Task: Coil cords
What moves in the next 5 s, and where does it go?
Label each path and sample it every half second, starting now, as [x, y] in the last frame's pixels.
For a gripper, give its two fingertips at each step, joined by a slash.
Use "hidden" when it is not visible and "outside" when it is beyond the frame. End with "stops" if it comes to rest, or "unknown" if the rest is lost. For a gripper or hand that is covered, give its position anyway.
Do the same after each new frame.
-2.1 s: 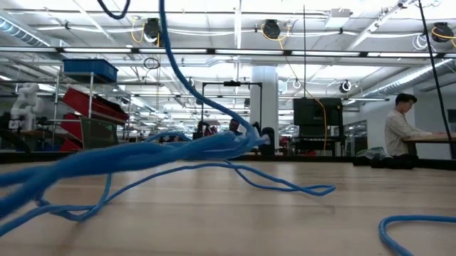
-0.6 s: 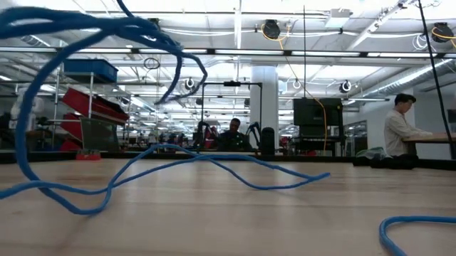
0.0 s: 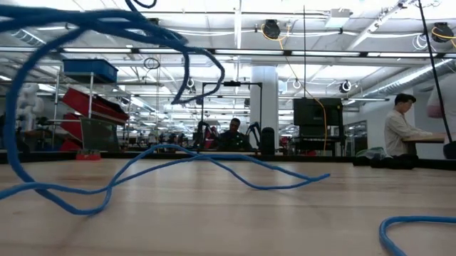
blue cord: [118, 110] [142, 164] [125, 153] [121, 128] [121, 126] [121, 126] [118, 137] [118, 119] [120, 114] [118, 114] [123, 119]

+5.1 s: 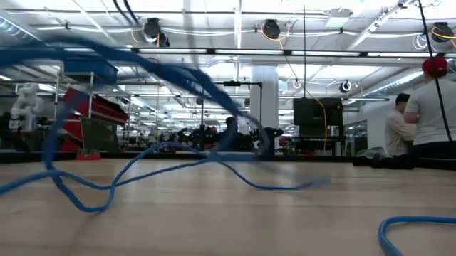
blue cord: [125, 121] [176, 161] [193, 184] [193, 198] [177, 195] [160, 192] [157, 189] [152, 186] [147, 184] [142, 181] [140, 179]
right gripper: outside [265, 40]/[262, 32] [316, 71]/[311, 62] [363, 85]/[358, 77] outside outside outside outside outside outside outside

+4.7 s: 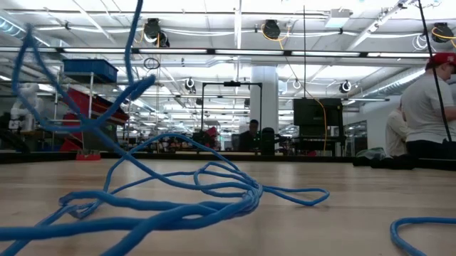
blue cord: [142, 181] [139, 178] [139, 181] [150, 179] [142, 164] [152, 151] [146, 142] [132, 124] [135, 115] stops

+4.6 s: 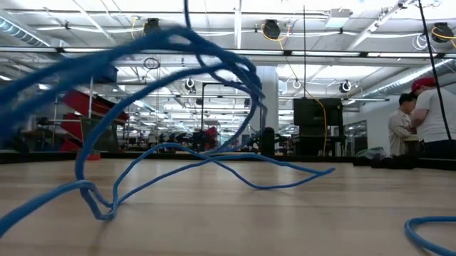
blue cord: [139, 114] [135, 114] [132, 114] [132, 117] [135, 117] [134, 129] [139, 139] [153, 146] [239, 107] [307, 127] [330, 117]

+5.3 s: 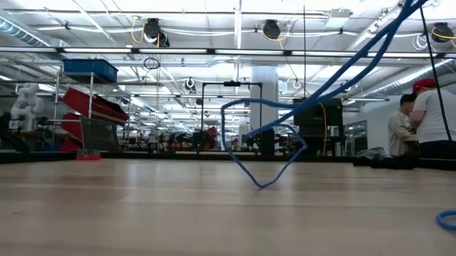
blue cord: [324, 100] [312, 105] [300, 111] [289, 117] [284, 115] [256, 115] [223, 116] [231, 113] [228, 111] [230, 113] [259, 115]

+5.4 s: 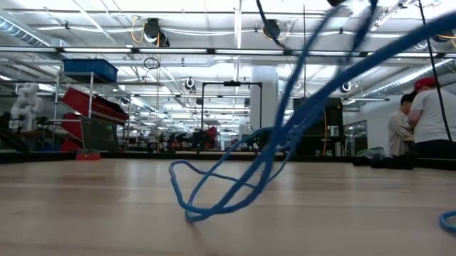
blue cord: [299, 117] [312, 133] [298, 145] [318, 140] [315, 135] [317, 137] [315, 145] [318, 133] [314, 117] [292, 126] [275, 136]

